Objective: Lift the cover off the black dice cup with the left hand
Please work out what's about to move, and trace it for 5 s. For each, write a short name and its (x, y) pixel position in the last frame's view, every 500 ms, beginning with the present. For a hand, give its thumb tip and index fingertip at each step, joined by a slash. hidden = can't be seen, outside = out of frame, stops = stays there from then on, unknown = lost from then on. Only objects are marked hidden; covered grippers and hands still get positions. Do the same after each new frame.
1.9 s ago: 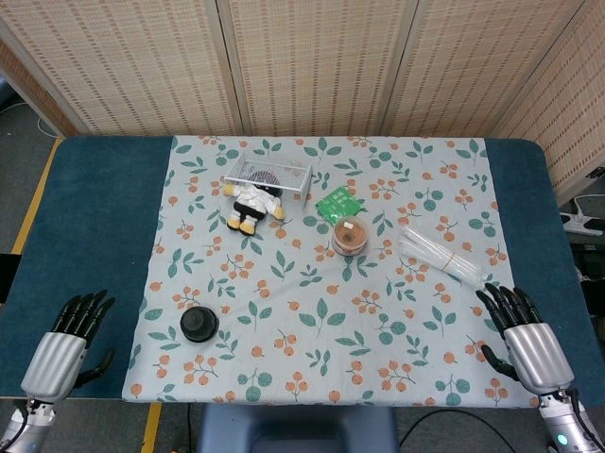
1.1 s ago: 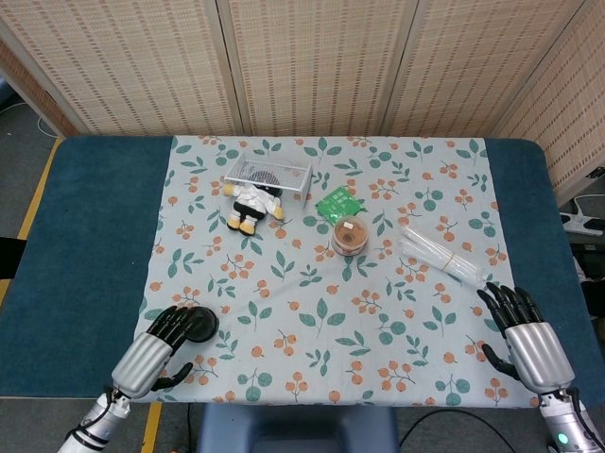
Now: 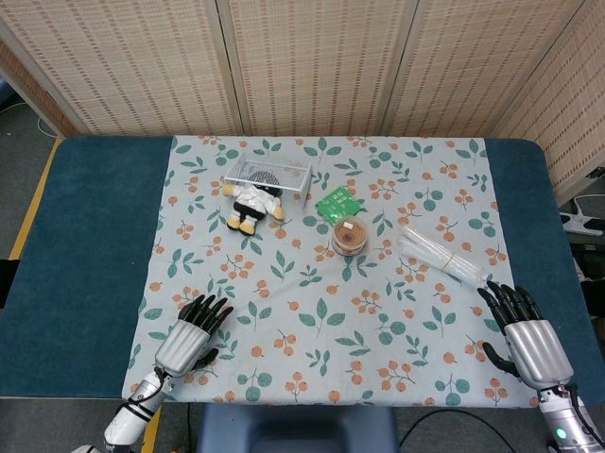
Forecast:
black dice cup cover: (199, 324) (197, 322) (192, 318) (178, 286) (178, 268) (182, 266) (182, 271) (196, 288) (202, 302) (204, 313) (203, 319)
black dice cup base with dice: (200, 324) (199, 323) (194, 319) (184, 289) (182, 267) (187, 266) (185, 269) hidden (205, 308) (205, 314) (204, 320)
left robot hand: (216, 350)/(233, 308) (207, 336)/(220, 297) (201, 329)/(207, 304) (180, 304)/(186, 272) (184, 286)/(191, 263) (174, 265)/(188, 248) (189, 292)/(204, 266) (209, 301)/(220, 277) (218, 308)/(234, 278) (221, 326)/(241, 287) (220, 334)/(239, 292)

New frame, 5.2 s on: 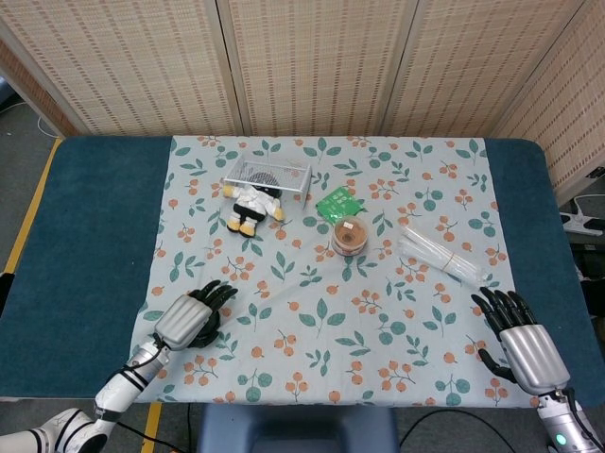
black dice cup cover: (202, 320) (202, 320) (203, 312) (203, 300) (211, 310) (214, 311) (214, 311) (214, 311) (213, 311) (216, 307) (218, 303)
black dice cup base with dice: (203, 321) (203, 321) (204, 313) (206, 302) (214, 311) (216, 312) (216, 312) (216, 312) (215, 312) (219, 309) (221, 304)
left robot hand: (217, 333)/(237, 290) (200, 338)/(224, 296) (199, 331)/(215, 295) (200, 321)/(211, 288) (207, 329)/(222, 298) (206, 329)/(224, 292) (205, 327)/(219, 294) (206, 327)/(223, 295) (208, 328)/(224, 297) (211, 325)/(224, 293) (212, 320)/(223, 287)

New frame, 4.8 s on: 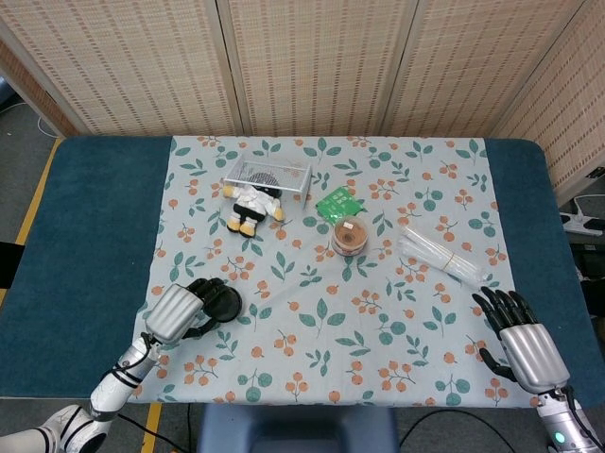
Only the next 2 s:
black dice cup cover: (220, 303) (214, 302) (221, 297) (206, 286) (187, 291)
black dice cup base with dice: (224, 305) (216, 304) (231, 315) stops
left robot hand: (215, 321)/(225, 288) (208, 318)/(219, 287) (215, 315)/(222, 280) (203, 301)/(206, 269) (187, 304)/(192, 274)

